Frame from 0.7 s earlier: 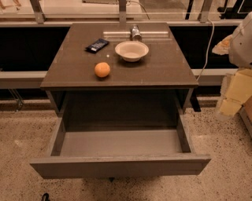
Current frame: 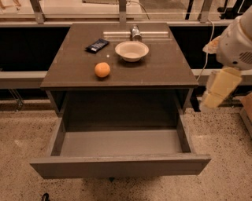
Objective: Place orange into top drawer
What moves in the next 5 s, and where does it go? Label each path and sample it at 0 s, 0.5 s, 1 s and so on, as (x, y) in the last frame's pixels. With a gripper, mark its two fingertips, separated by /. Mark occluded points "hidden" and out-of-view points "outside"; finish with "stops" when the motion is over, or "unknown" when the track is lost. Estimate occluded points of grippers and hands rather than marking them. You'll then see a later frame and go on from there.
orange: (102, 69) (102, 69) (102, 69) (102, 69) (102, 69) (102, 69) (102, 69) (102, 69) (102, 69) (98, 68) (102, 60)
robot gripper with yellow fingers: (203, 109)/(204, 49) (180, 89)/(182, 34) (156, 68)/(161, 19) (136, 56)/(144, 12) (125, 63)/(134, 20) (114, 69)/(125, 29) (106, 77)/(119, 40) (99, 83)/(112, 53) (94, 83)/(102, 64) (90, 77)/(97, 63) (95, 68)/(101, 54)

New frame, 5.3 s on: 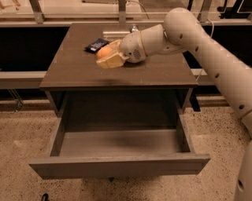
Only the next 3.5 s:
orange: (105, 54) (145, 85) (159, 101) (159, 108) (151, 116) (140, 124) (135, 126) (129, 128)
robot gripper with yellow fingers: (98, 63)/(104, 48) (139, 95)/(143, 79) (153, 111)/(155, 94) (153, 118)/(154, 101) (146, 125)/(147, 110) (134, 133)/(137, 118) (129, 135)/(132, 121) (123, 138)/(127, 118)

